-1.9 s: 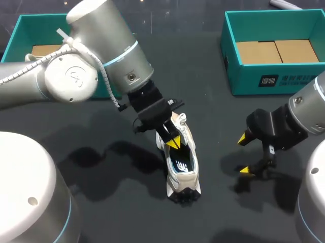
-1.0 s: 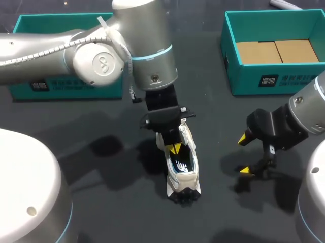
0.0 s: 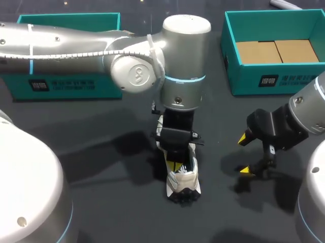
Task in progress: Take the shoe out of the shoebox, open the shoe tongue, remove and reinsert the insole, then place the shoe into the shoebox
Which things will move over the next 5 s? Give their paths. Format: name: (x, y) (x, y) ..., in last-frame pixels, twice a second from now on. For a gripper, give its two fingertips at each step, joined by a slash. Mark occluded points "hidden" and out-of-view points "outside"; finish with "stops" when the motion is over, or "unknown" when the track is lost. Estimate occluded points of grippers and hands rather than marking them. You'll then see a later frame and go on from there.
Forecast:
robot's left gripper: (174, 169)/(174, 169) (180, 171)/(180, 171) (180, 179)/(180, 179) (181, 173)/(181, 173) (173, 178)/(173, 178) (185, 175)/(185, 175) (182, 180)/(182, 180) (186, 170)/(186, 170) (179, 159)/(179, 159) (182, 157)/(175, 158) (196, 154)/(168, 159)

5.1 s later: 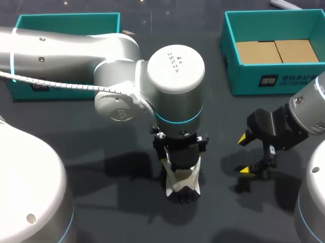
robot's left gripper: (196, 153)/(167, 158) (195, 148)/(168, 153) (193, 145)/(170, 150) (193, 145)/(167, 149) (190, 133)/(170, 137) (183, 130)/(175, 131) (181, 144)/(172, 145) (185, 143)/(176, 145) (186, 154)/(177, 156) (186, 144)/(174, 148) (191, 139)/(167, 157)

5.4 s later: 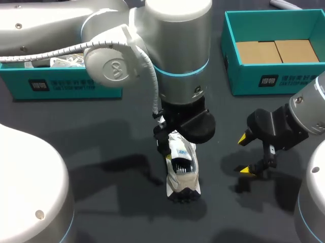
beige and white sneaker: (179, 157) (179, 157) (179, 157) (179, 157) (179, 157) (179, 157) (179, 157) (179, 157) (182, 154) (185, 136) (170, 99)
robot's left gripper: (195, 139)/(170, 157) (190, 145)/(175, 168) (188, 146)/(181, 172) (186, 158)/(180, 183) (186, 167)/(183, 193) (185, 174)/(184, 201) (184, 180)/(183, 202) (183, 187)/(184, 199) (185, 192)/(185, 197) (182, 174)/(182, 179) (163, 133)/(163, 137)

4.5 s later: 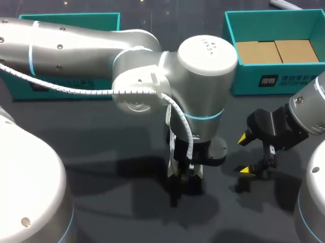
beige and white sneaker: (185, 136) (170, 99) (154, 70) (143, 58) (114, 33) (97, 19) (65, 9) (58, 4) (37, 3) (34, 2) (37, 2)
robot's left gripper: (182, 174)/(182, 179) (163, 133)/(163, 137) (143, 97)/(142, 101) (137, 92)/(136, 95) (98, 55)/(97, 58) (83, 42)/(82, 45) (50, 24)/(49, 27) (44, 14)/(43, 17) (21, 13)/(19, 15) (13, 8)/(10, 10) (7, 8)/(3, 10)

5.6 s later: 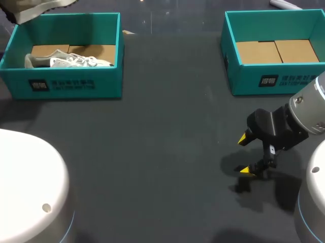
beige and white sneaker: (41, 2) (45, 5) (49, 10) (53, 18) (58, 25) (63, 30) (67, 31) (71, 35) (73, 41) (73, 44) (71, 45)
robot's left gripper: (1, 4)/outside outside (2, 12)/outside (8, 16)/(3, 15) (15, 26)/(11, 25) (22, 29)/(18, 28) (26, 29)/(22, 28) (33, 33)/(29, 32) (36, 39)/(32, 38) (36, 44)/(32, 43) (36, 45)/(30, 44)

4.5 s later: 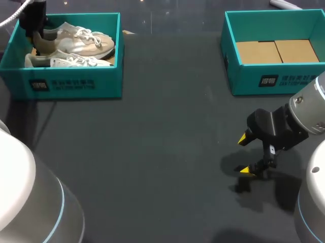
robot's left gripper: (36, 44)/(32, 43) (36, 45)/(30, 44) (43, 43)/(26, 40) (42, 30)/(19, 28) (35, 28)/(9, 27) (32, 33)/(5, 32) (34, 40)/(7, 39) (34, 48)/(9, 47) (32, 51)/(10, 52) (34, 57)/(13, 58) (36, 61)/(20, 62)

